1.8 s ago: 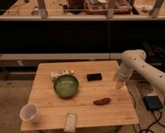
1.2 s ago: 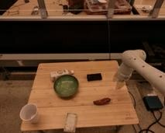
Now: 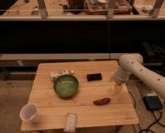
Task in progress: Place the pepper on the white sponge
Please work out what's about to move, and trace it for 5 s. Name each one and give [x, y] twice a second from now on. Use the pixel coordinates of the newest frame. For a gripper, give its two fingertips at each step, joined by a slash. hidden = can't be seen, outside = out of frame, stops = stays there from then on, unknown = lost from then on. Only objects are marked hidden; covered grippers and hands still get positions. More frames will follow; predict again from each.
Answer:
dark red pepper: [102, 102] [102, 102] [102, 102] [102, 102] [102, 102] [102, 102] [102, 102] [101, 102] [98, 103] [96, 104] [94, 104]
robot's right gripper: [114, 94]/[109, 80] [115, 95]/[108, 80] [115, 95]/[108, 80] [115, 95]/[108, 80] [112, 99]/[106, 83] [111, 101]/[105, 86] [110, 103]/[104, 88] [108, 104]/[102, 89] [107, 104]/[102, 89] [106, 104]/[101, 89] [105, 104]/[100, 89]

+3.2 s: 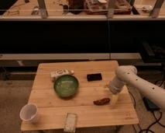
dark red pepper: [102, 102] [100, 102] [97, 103] [95, 104] [93, 104] [90, 105] [88, 106] [86, 107] [84, 107] [81, 108] [79, 109]
robot's right gripper: [109, 103]/[103, 88] [108, 104]/[102, 89] [107, 104]/[101, 89] [106, 104]/[100, 89] [104, 103]/[99, 90] [102, 101]/[99, 91] [101, 99]/[99, 93] [98, 99]/[96, 93] [94, 101]/[92, 95] [90, 103]/[89, 100] [83, 106]/[81, 104]

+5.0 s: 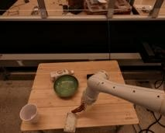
dark red pepper: [79, 109] [78, 109] [78, 110] [77, 110] [76, 110] [76, 111] [75, 111] [74, 112] [74, 112] [73, 113] [72, 113]
robot's right gripper: [83, 106]/[81, 104] [79, 109]/[78, 106] [77, 110]/[76, 107] [76, 110]/[75, 108] stops

